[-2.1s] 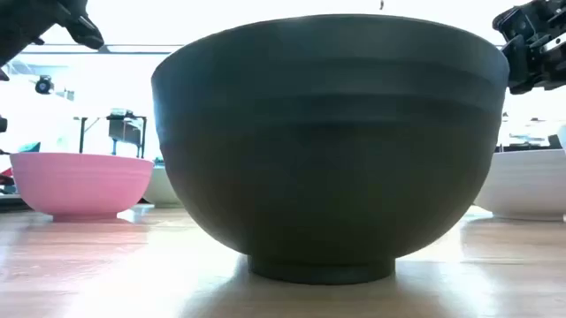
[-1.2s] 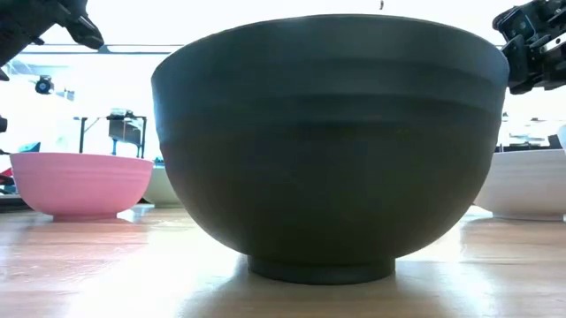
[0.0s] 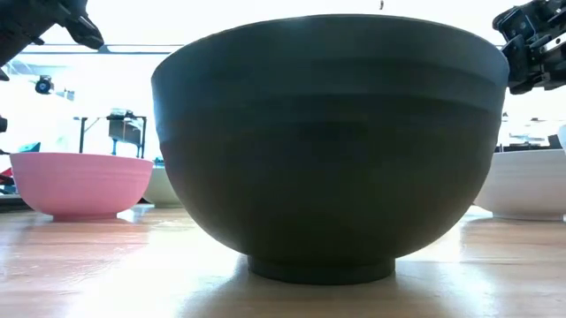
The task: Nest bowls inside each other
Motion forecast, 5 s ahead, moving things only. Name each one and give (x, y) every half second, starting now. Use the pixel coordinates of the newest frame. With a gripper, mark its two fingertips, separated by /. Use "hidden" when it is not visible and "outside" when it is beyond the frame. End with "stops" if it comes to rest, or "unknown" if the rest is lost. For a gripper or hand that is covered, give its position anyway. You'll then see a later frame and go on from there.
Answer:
robot's left gripper: outside outside outside outside outside outside outside outside outside outside (212, 13)/(212, 13)
robot's right gripper: (437, 82)/(436, 83) (426, 81)/(425, 82) (425, 81)/(425, 83) (429, 73)/(429, 75) (433, 25)/(433, 27) outside (337, 16)/(337, 18) (361, 91)/(362, 91) (324, 52)/(325, 53) (348, 8)/(348, 10) (372, 97)/(375, 101)

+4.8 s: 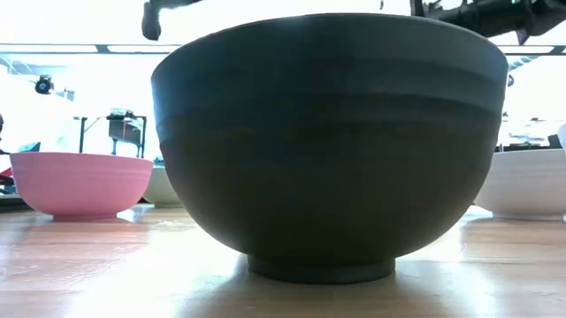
robot's left gripper: outside (195, 29)/(195, 29) (198, 46)/(198, 46) (196, 47)/(196, 47) (196, 51)/(196, 51) (189, 58)/(189, 58) (172, 19)/(172, 19) (176, 27)/(176, 27) stops
robot's right gripper: (356, 66)/(356, 68) (386, 127)/(397, 133) (378, 166)/(386, 167) (386, 191)/(389, 191) (368, 146)/(369, 146) outside outside (291, 83)/(291, 83) (295, 144)/(294, 144) (302, 161)/(301, 161) (295, 93)/(289, 97)

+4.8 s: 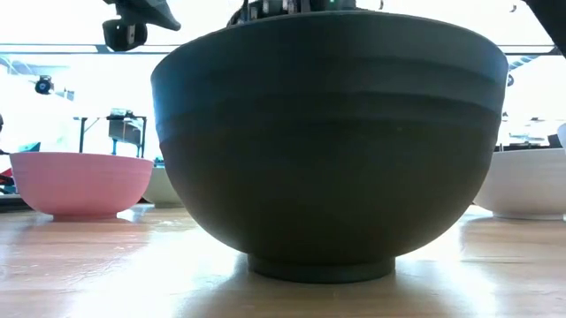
pale green bowl: (172, 186) (172, 186) (172, 186) (172, 186) (172, 186) (164, 174) (190, 60) (242, 22) (299, 9) hidden hidden
robot's left gripper: (177, 29)/(177, 29) (179, 34)/(179, 34) (201, 88)/(201, 88) (185, 131)/(194, 127) (178, 173)/(187, 172) (176, 166)/(176, 166) (192, 40)/(192, 40) outside outside (251, 101)/(251, 101) (256, 123)/(256, 123)
robot's right gripper: (298, 139)/(293, 140) (309, 16)/(307, 26) outside outside outside outside outside outside outside outside outside

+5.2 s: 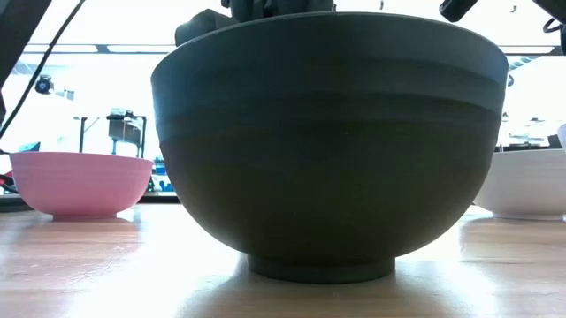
robot's left gripper: (259, 124)/(259, 124) (252, 133)/(252, 133) (264, 105)/(249, 104) (251, 104)/(250, 104) (254, 108)/(253, 108) (249, 122)/(248, 122) (268, 89)/(267, 89) (250, 58)/(250, 58) (223, 15)/(223, 15) (197, 17)/(197, 17) (189, 15)/(189, 15)
robot's right gripper: outside outside outside outside outside outside outside (381, 12)/(380, 21) (329, 74)/(332, 77) (300, 129)/(298, 127) (308, 173)/(302, 170)

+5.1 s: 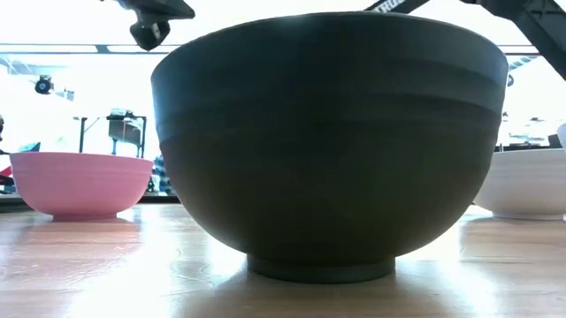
robot's left gripper: (189, 14)/(189, 14) (196, 15)/(196, 15) (200, 12)/(200, 12) outside outside outside outside outside stops
robot's right gripper: (307, 180)/(303, 176) (310, 154)/(310, 154) (314, 52)/(314, 52) (303, 73)/(303, 73) (296, 35)/(296, 35) (289, 60)/(289, 60) (292, 93)/(292, 93) (297, 103)/(297, 103) (300, 120)/(300, 120) (297, 104)/(295, 109) (314, 6)/(312, 17)

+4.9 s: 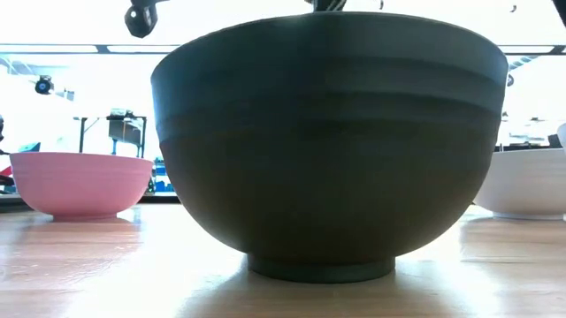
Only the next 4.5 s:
pink bowl: (82, 185) (82, 185) (82, 185) (82, 185) (99, 184) (172, 86) (239, 49) (292, 19) hidden hidden
robot's left gripper: outside (193, 7)/(193, 6) (140, 113)/(143, 107) (116, 157)/(120, 155) (103, 170)/(103, 169) (166, 86)/(166, 86) (261, 45)/(261, 45) (263, 84)/(263, 84) (261, 109)/(261, 109) (258, 125)/(258, 125)
robot's right gripper: (306, 24)/(303, 33) (343, 9)/(344, 19) outside outside outside outside/(379, 5) outside outside stops

